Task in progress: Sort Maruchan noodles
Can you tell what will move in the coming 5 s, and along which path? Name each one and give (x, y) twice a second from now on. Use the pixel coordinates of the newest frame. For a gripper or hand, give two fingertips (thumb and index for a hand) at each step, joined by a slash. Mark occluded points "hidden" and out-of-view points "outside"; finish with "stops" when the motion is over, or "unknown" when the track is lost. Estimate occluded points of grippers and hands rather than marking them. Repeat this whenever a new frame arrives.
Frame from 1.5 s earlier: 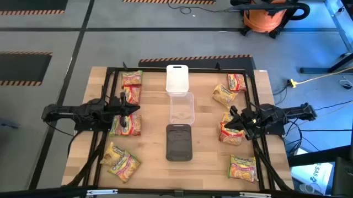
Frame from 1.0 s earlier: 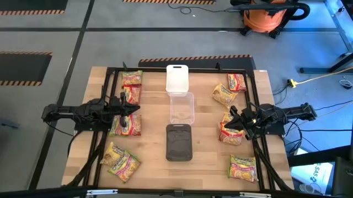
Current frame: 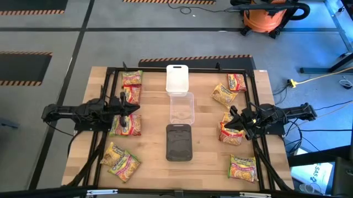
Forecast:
red Maruchan noodle packet: (131, 125) (131, 125) (131, 125) (131, 125) (131, 125) (131, 125) (134, 125) (139, 127) (143, 126) stops
robot's left gripper: (140, 107)/(140, 107) (135, 96)/(135, 97) (146, 99)/(146, 99) (147, 113)/(147, 113) (132, 116)/(135, 118) (119, 120)/(124, 122) (125, 121)/(130, 123) (134, 123)/(138, 124) (146, 116)/(148, 118) (145, 127)/(147, 129) (143, 134)/(144, 139)
robot's right gripper: (225, 127)/(225, 127) (224, 124)/(224, 124) (222, 118)/(222, 118) (222, 118)/(222, 118) (222, 119)/(221, 117) (221, 123)/(219, 116) (221, 123)/(219, 116) (221, 123)/(219, 116) (220, 122)/(219, 115) (220, 118)/(219, 111) (220, 117)/(220, 110)

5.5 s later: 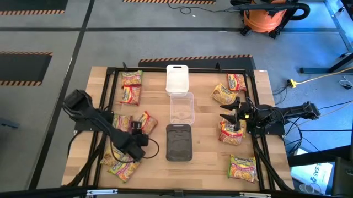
red Maruchan noodle packet: (145, 124) (146, 118) (148, 120) (149, 122) (151, 121) (156, 113) (161, 110) (166, 108) (171, 107) (178, 104) (184, 101)
robot's left gripper: (143, 133)/(143, 137) (145, 127)/(146, 129) (146, 127)/(146, 127) (149, 125)/(149, 125) (150, 119)/(150, 119) (152, 109)/(152, 109) (154, 102)/(154, 102) (155, 102)/(155, 102) (157, 104)/(157, 105) (145, 93)/(148, 98) (163, 97)/(165, 102)
robot's right gripper: (220, 115)/(220, 107) (220, 114)/(220, 107) (220, 113)/(221, 106) (220, 114)/(220, 107) (217, 112)/(218, 106) (208, 113)/(211, 102) (181, 113)/(183, 102) (163, 113)/(164, 102) (162, 109)/(162, 105) (187, 101)/(187, 97) (195, 96)/(196, 92)

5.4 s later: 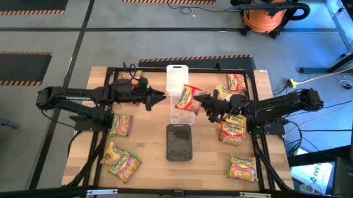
red Maruchan noodle packet: (190, 99) (183, 100) (179, 100) (176, 101) (170, 95) (169, 84) (172, 68) (174, 60) (175, 64) (175, 68) (175, 70)
hand on the left: outside outside outside outside outside outside outside (154, 179)/(148, 172) (159, 176)/(154, 169) (161, 175)/(156, 168) (162, 174)/(157, 168)
robot's left gripper: (165, 94)/(167, 97) (171, 96)/(172, 98) (172, 98)/(173, 100) (175, 103)/(175, 105) (168, 93)/(167, 95) (166, 82)/(167, 86) (169, 66)/(171, 70) (174, 56)/(174, 60) (176, 62)/(176, 66) (176, 67)/(176, 70) (176, 70)/(175, 74)
robot's right gripper: (193, 100)/(194, 99) (185, 99)/(186, 99) (178, 100)/(178, 100) (178, 103)/(178, 102) (182, 99)/(184, 94) (198, 117)/(198, 107) (202, 116)/(201, 107) (208, 109)/(210, 100) (209, 111)/(211, 103) stops

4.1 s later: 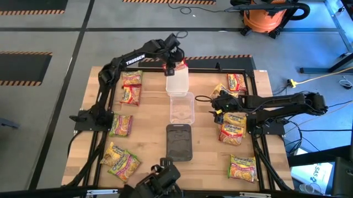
robot's left gripper: (176, 64)/(176, 67) (176, 67)/(176, 70) (176, 70)/(175, 74) (176, 68)/(176, 72) (177, 65)/(177, 69) (175, 65)/(175, 69) (176, 65)/(176, 69) (176, 60)/(178, 65) (180, 88)/(180, 93) (167, 112)/(169, 117) (171, 133)/(173, 139)
robot's right gripper: (209, 111)/(210, 103) (208, 111)/(210, 103) (208, 112)/(210, 104) (208, 112)/(210, 104) (208, 112)/(210, 104) (208, 112)/(209, 104) (208, 112)/(209, 104) (208, 112)/(209, 104) (207, 113)/(208, 105) (207, 117)/(207, 108) (203, 127)/(202, 119)

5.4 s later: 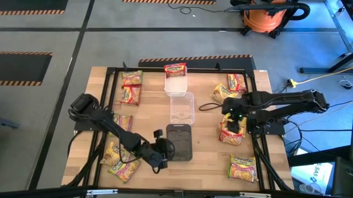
red Maruchan noodle packet: (231, 134) (228, 135) (225, 136) (216, 139) (211, 141) (212, 141) (212, 141) (213, 140) (213, 140) (214, 135) (214, 133)
robot's left gripper: (173, 144)/(174, 150) (173, 145)/(174, 151) (173, 146)/(174, 152) (174, 147)/(175, 153) (189, 152)/(189, 159) (215, 153)/(216, 159) (214, 151)/(214, 156) (210, 150)/(210, 156) (209, 149)/(209, 154) (210, 141)/(211, 146) (211, 144)/(211, 150)
robot's right gripper: (227, 127)/(229, 120) (234, 135)/(236, 127) (226, 143)/(228, 135) (208, 149)/(209, 141) (219, 137)/(220, 129) (218, 135)/(220, 128) (214, 133)/(217, 124) (212, 138)/(214, 131) (213, 141)/(214, 134) (212, 142)/(212, 136) (212, 139)/(212, 138)

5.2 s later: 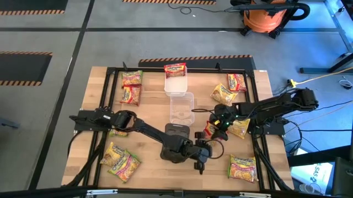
red Maruchan noodle packet: (213, 133) (207, 118) (195, 99) (182, 79) (176, 68) (178, 70) (177, 72) stops
hand on the right: outside outside outside outside (192, 190)/(194, 184) (190, 185)/(192, 179) (188, 181)/(191, 175) (186, 178)/(191, 173) (185, 176)/(191, 171) (185, 177)/(191, 172) outside
robot's left gripper: (210, 147)/(210, 153) (189, 138)/(189, 144) (165, 131)/(166, 137) (158, 129)/(159, 134) (158, 129)/(158, 134) (158, 129)/(158, 134) (158, 129)/(158, 134) (158, 129)/(159, 134) (159, 129)/(159, 134) (159, 129)/(159, 134) (161, 119)/(162, 125)
robot's right gripper: (211, 138)/(210, 136) (207, 124)/(207, 121) (194, 100)/(194, 97) (179, 75)/(180, 71) (177, 71)/(178, 68) (177, 77)/(177, 74) (176, 76)/(176, 72) (176, 76)/(177, 69) (175, 70)/(177, 63) (174, 70)/(176, 63) (192, 94)/(194, 87)

